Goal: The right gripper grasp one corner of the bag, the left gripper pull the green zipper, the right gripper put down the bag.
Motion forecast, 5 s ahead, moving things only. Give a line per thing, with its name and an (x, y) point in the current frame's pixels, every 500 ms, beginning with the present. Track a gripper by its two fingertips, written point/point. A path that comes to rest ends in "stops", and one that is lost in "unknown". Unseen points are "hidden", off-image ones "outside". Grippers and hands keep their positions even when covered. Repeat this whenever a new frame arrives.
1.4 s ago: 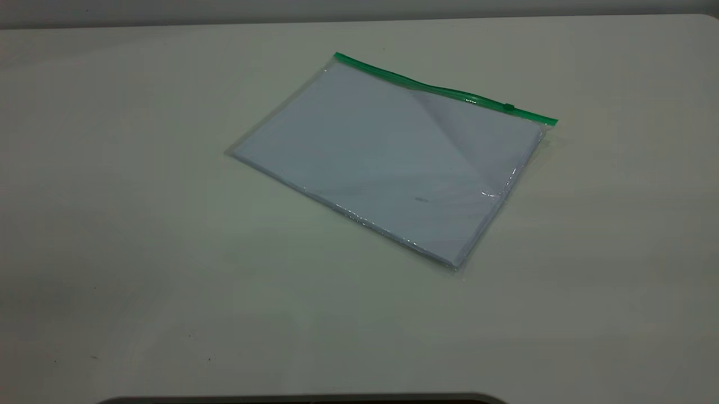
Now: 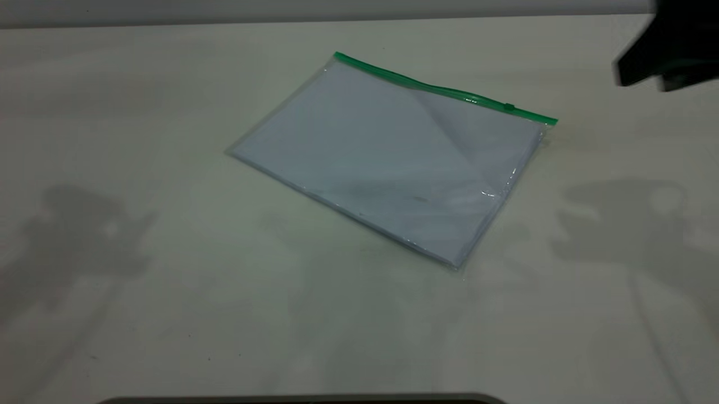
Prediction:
clear plastic bag with green zipper: (397, 154) (397, 154) (397, 154) (397, 154) (396, 153) (367, 156) (327, 165) (315, 175) stops
robot's left gripper: outside outside outside outside outside outside (296, 25)/(320, 29) (389, 65)/(404, 78) (414, 91)/(428, 104) stops
robot's right gripper: (626, 78)/(668, 83) (540, 105)/(566, 115) (533, 123)/(555, 136) (518, 119)/(536, 134) (505, 123)/(518, 133) (502, 122)/(503, 123) (425, 117)/(426, 118) (422, 124)/(423, 125) stops

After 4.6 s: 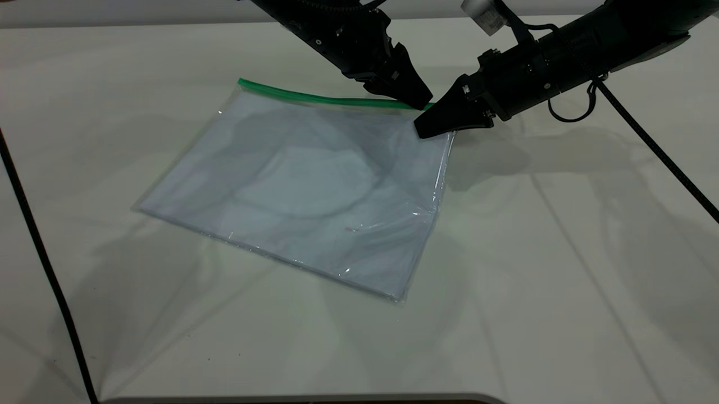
clear plastic bag with green zipper: (313, 180) (313, 180) (313, 180) (313, 181) (318, 179) (323, 177) (328, 174) (340, 176) (352, 177) (357, 177) (366, 175)
robot's left gripper: (418, 93)/(428, 101) (416, 94)/(425, 103) (417, 95)/(425, 103) (419, 102)/(422, 105) (416, 103)/(418, 104) (396, 95)/(398, 96) (359, 89)/(361, 91) (295, 85)/(297, 86) (242, 83)/(244, 84) (237, 81)/(239, 83) (221, 56)/(226, 58)
robot's right gripper: (420, 129)/(421, 129) (420, 129)/(421, 129) (420, 129)/(421, 129) (420, 130)/(421, 130) (423, 127)/(424, 128) (433, 118)/(434, 118) (433, 114)/(434, 114) (451, 107)/(452, 107) (461, 108)/(462, 108) (464, 107)/(465, 108) (471, 108)/(473, 109)

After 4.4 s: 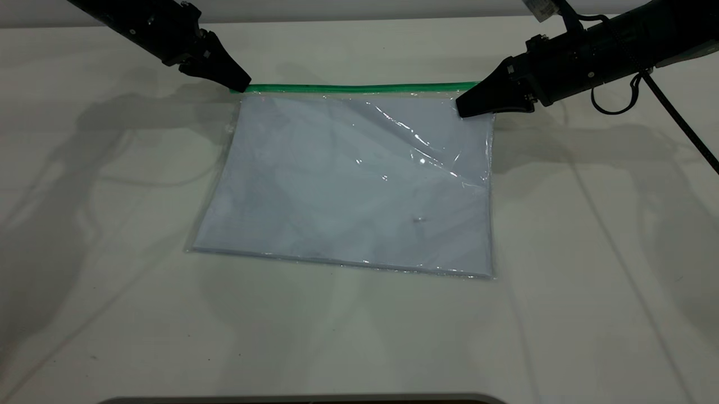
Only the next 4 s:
clear plastic bag with green zipper: (355, 177) (364, 175) (370, 174) stops
robot's left gripper: (237, 82)/(239, 83) (221, 65)/(225, 68) (244, 27)/(253, 32) outside outside outside outside outside outside
robot's right gripper: (464, 107)/(465, 108) (472, 109)/(473, 109) (494, 92)/(512, 88) outside outside outside outside outside outside

